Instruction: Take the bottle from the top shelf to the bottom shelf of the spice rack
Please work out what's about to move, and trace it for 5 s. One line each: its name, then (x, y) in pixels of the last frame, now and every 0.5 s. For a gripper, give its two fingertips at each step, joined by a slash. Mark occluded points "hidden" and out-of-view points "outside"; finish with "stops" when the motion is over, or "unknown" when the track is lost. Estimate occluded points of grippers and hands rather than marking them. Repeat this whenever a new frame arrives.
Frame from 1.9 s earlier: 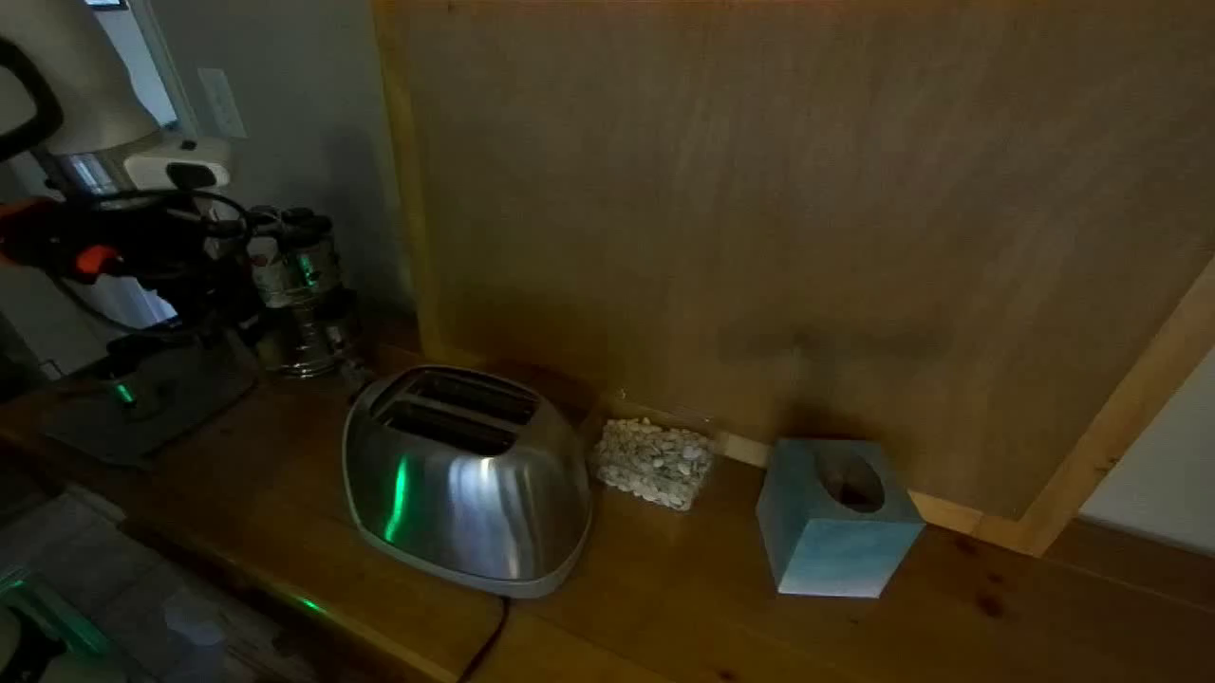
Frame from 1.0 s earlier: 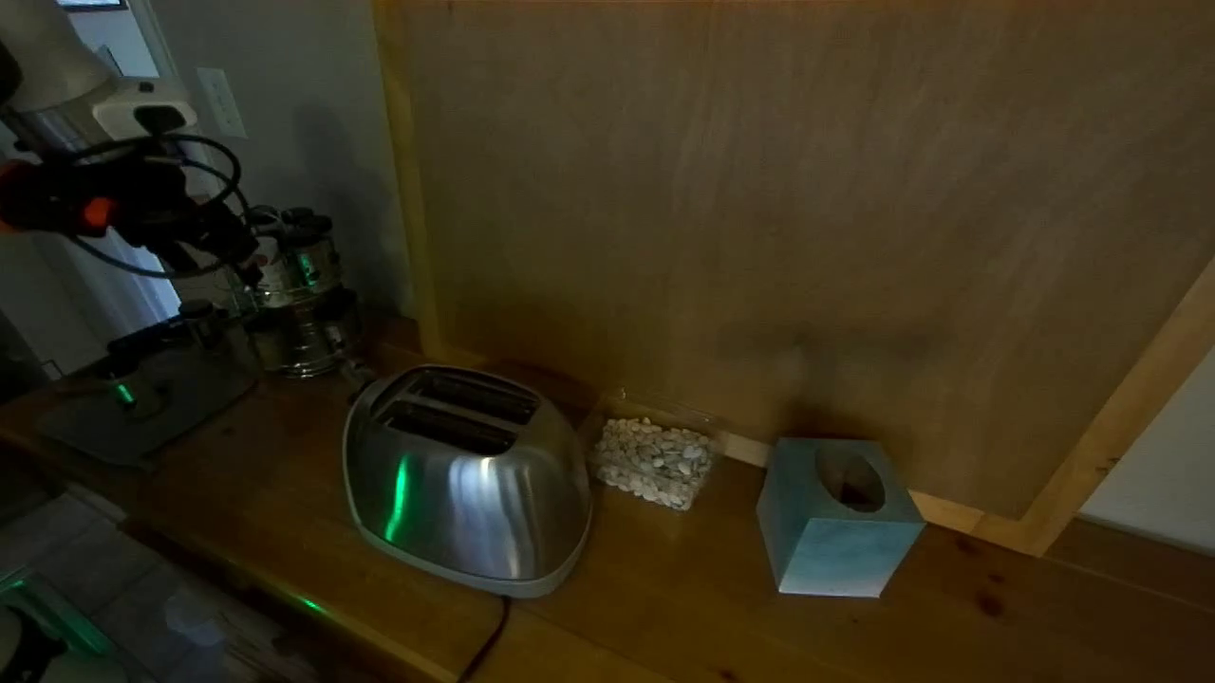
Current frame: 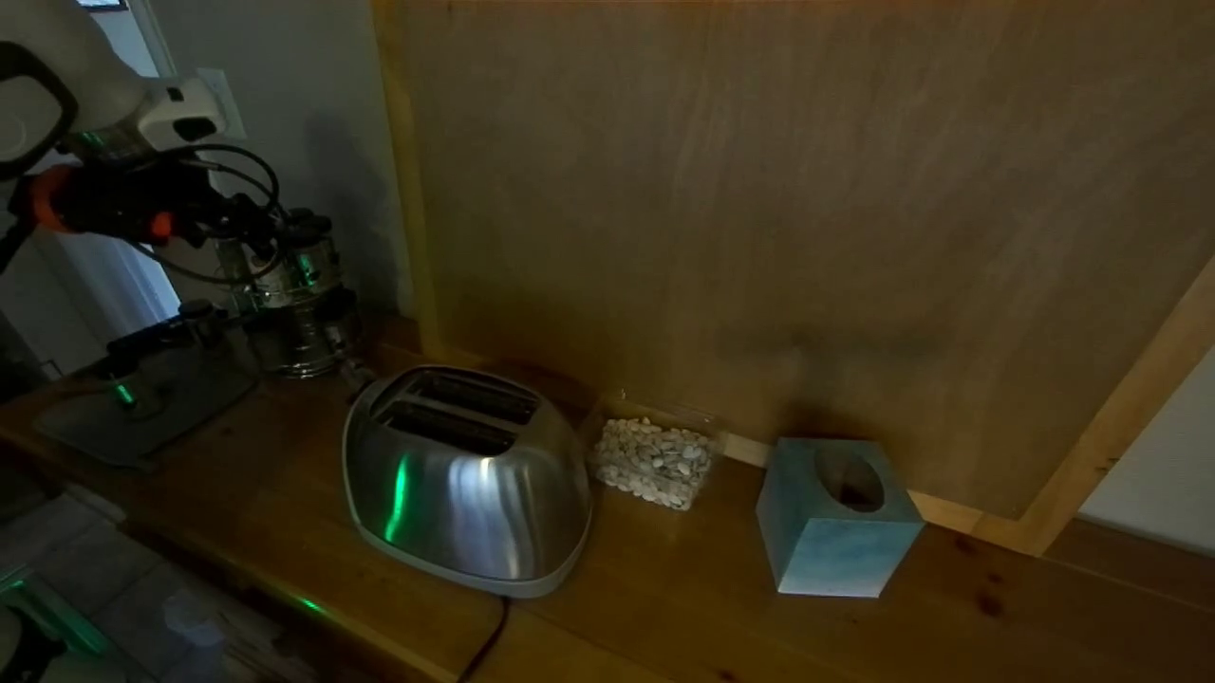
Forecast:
spice bottle with white label: (268, 254) (268, 254) (268, 254) (279, 254) (309, 249) (299, 272) (298, 281) (313, 318) (309, 331) hidden hidden
gripper: (267, 255)/(204, 243) (275, 253)/(216, 240) (276, 254)/(243, 247) (283, 248)/(255, 242) (308, 238)/(284, 226) (302, 255)/(283, 236) (302, 272)/(285, 252) (325, 315)/(314, 293) (292, 345)/(290, 319) (281, 345)/(286, 317) (290, 353)/(299, 326)

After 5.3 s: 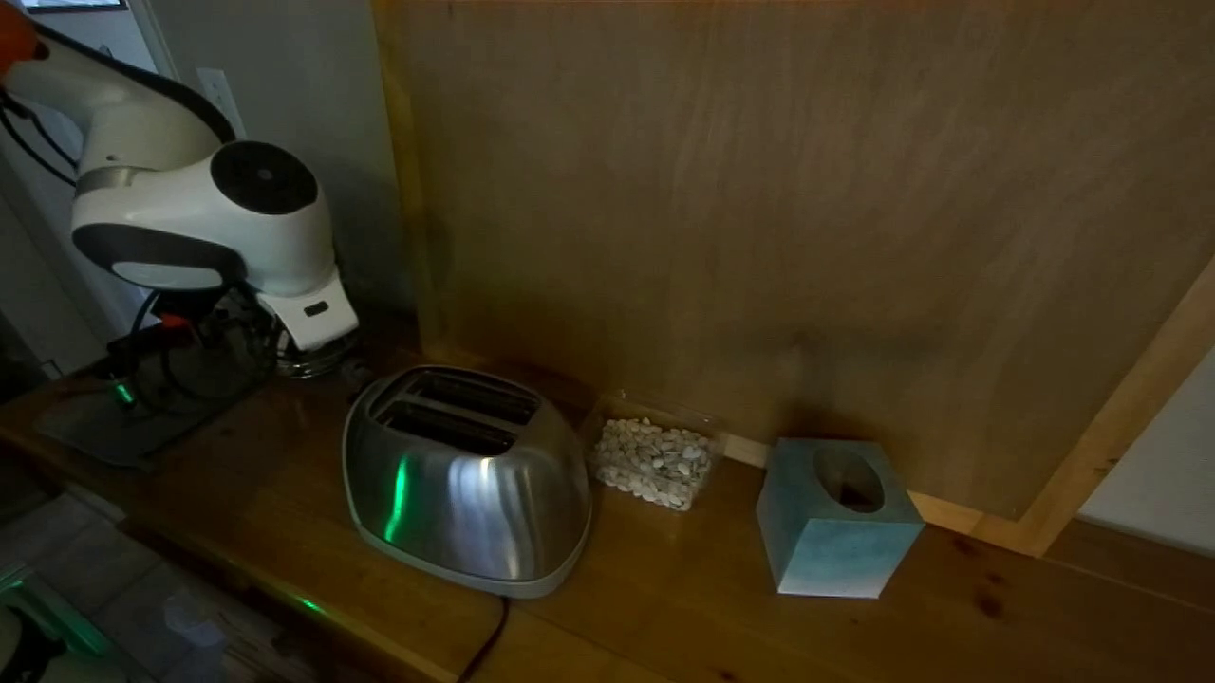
gripper: (298, 351)/(309, 325) (303, 348)/(316, 322) (304, 348)/(317, 322) (307, 346)/(322, 321) (316, 346)/(331, 322) (313, 350)/(331, 321) (305, 358)/(337, 309) (306, 365)/(342, 320) (330, 371)/(348, 351) (335, 376)/(335, 375) (330, 358)/(330, 357)

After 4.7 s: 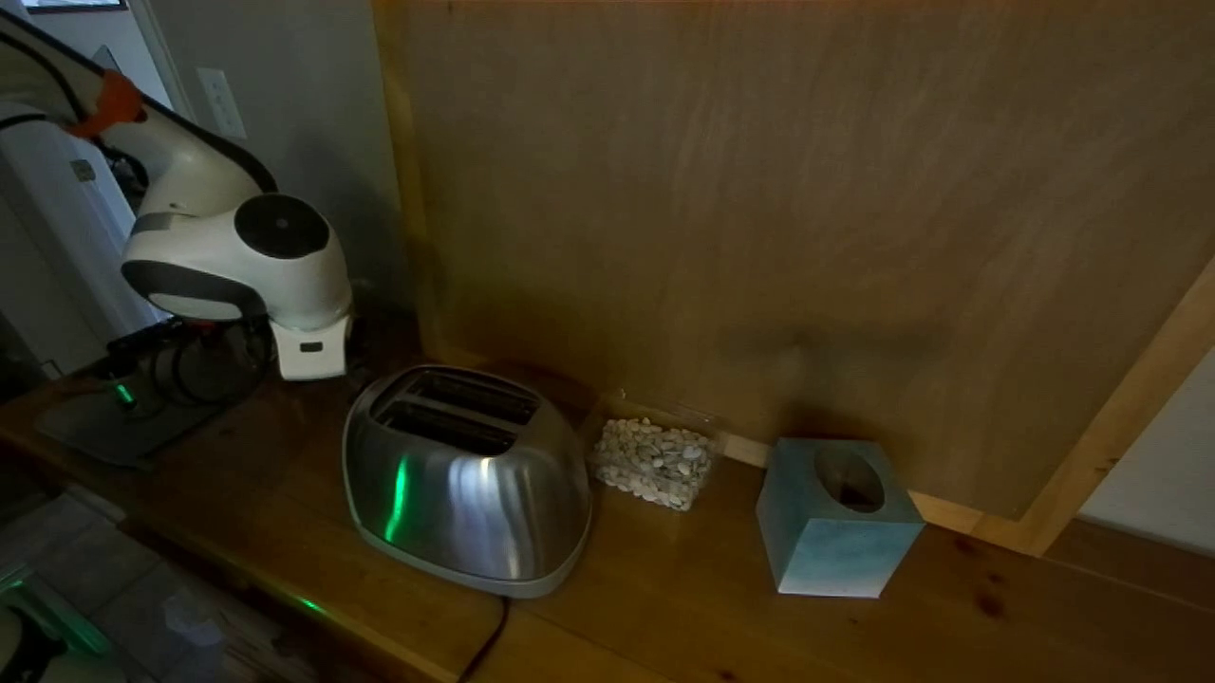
gripper: (332, 369)/(332, 369) (328, 351)/(329, 351) (333, 332)/(333, 332) (326, 308)/(326, 307) (318, 311)/(318, 311) (310, 328)/(311, 327) (296, 324)/(296, 323) (293, 324)/(293, 323) (324, 330)/(329, 324) (317, 341)/(343, 311) (313, 360)/(352, 317)

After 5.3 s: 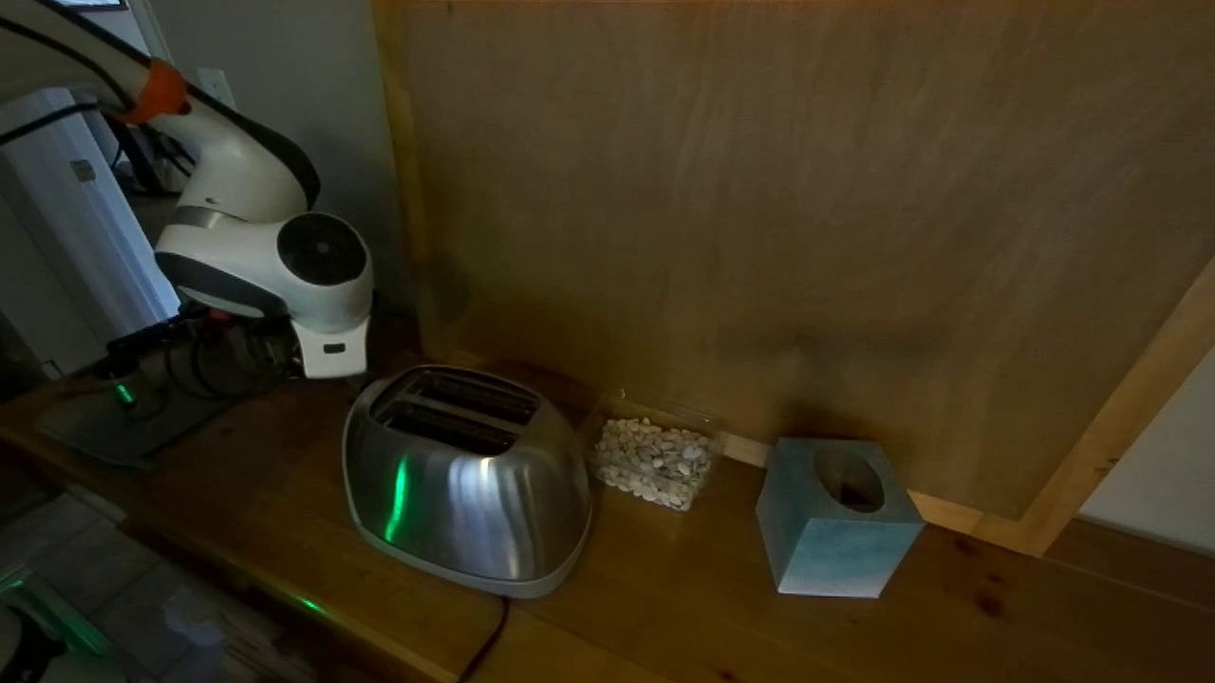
gripper: (311, 366)/(352, 325) (311, 367)/(355, 329) (311, 364)/(358, 331) (324, 358)/(349, 343) (327, 357)/(350, 343) (337, 349)/(358, 333) (332, 341)/(351, 324) (315, 339)/(355, 304) (325, 343)/(359, 315) (340, 343)/(351, 333) (337, 338)/(338, 338)

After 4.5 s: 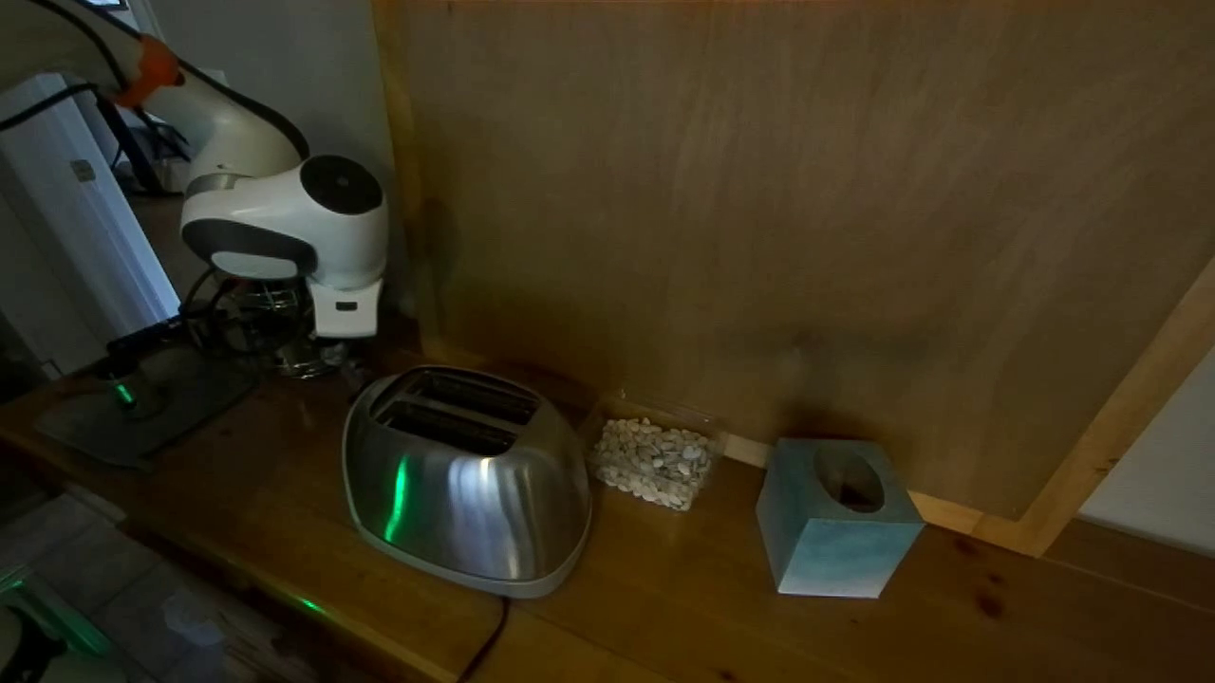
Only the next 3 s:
gripper: (340, 342)/(350, 334) (337, 338)/(337, 338) (331, 325)/(331, 325) (322, 313)/(322, 312) (335, 328)/(354, 307) (330, 335)/(369, 293) (317, 313)/(357, 266)

